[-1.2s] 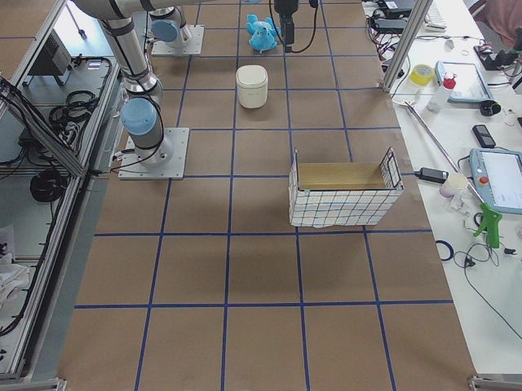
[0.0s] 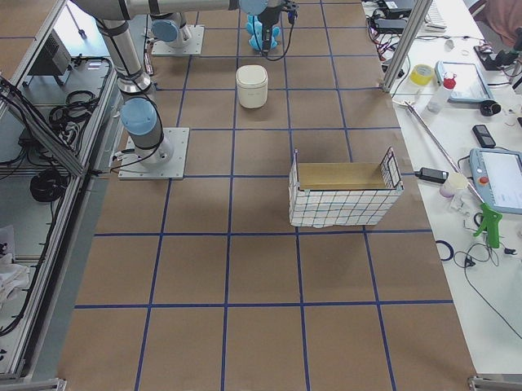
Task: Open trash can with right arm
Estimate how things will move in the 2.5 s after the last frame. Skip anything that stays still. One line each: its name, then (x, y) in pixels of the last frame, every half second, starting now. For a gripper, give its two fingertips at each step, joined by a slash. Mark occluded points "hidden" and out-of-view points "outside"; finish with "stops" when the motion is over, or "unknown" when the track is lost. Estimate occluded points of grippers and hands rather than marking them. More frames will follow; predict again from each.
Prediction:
black robot gripper: (265, 57)/(265, 55) (258, 69)/(258, 68) (255, 78)/(255, 76) (256, 72)/(256, 70) (257, 66)/(257, 64) (266, 50)/(266, 48)

